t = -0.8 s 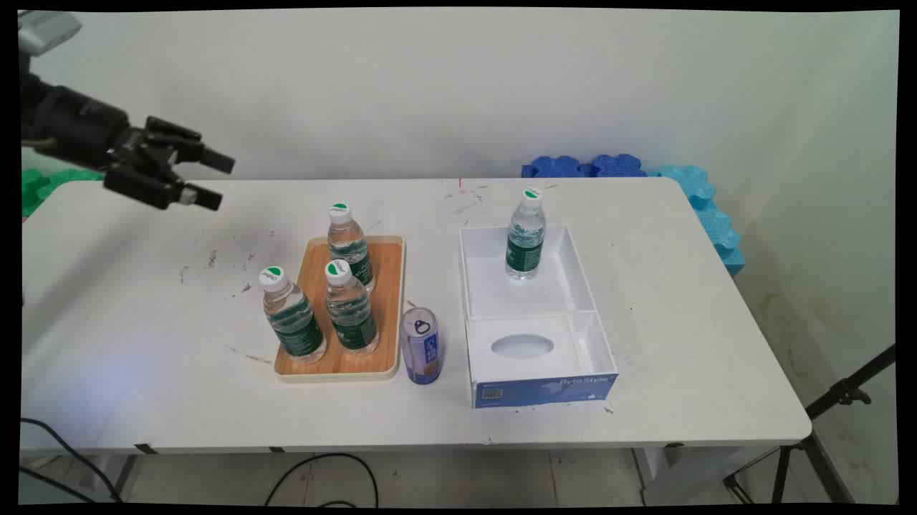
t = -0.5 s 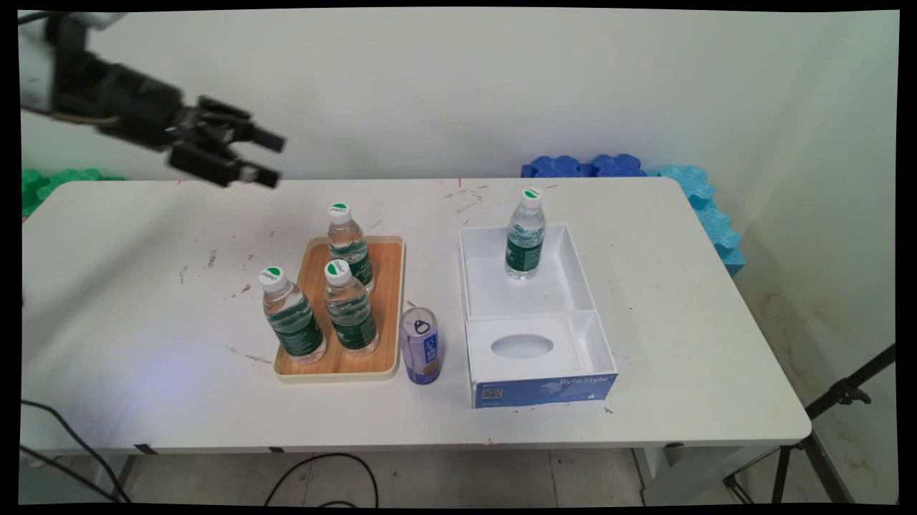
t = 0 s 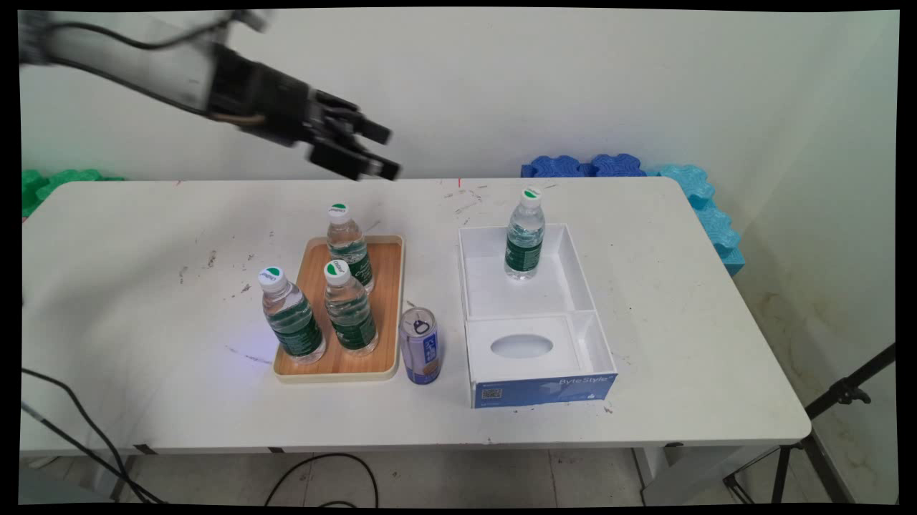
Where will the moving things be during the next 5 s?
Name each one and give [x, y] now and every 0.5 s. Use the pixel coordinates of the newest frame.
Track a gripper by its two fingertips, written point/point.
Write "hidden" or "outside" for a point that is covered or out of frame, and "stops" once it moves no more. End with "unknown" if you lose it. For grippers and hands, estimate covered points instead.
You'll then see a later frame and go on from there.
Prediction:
water bottle with green label: [526, 237] [526, 237] [526, 237] [526, 237] [530, 228] [522, 204] [480, 168] [414, 179] [349, 191] [314, 208] [314, 225]
black robot gripper: [397, 172]/[388, 137] [467, 200]/[451, 166] [507, 230]/[491, 195] [530, 245]/[516, 212] [537, 232]/[522, 204] [530, 203]/[515, 180] [487, 166]/[475, 146] [421, 178]/[412, 159] [355, 190]/[349, 172] [319, 207]/[316, 190] [319, 225]/[317, 207]

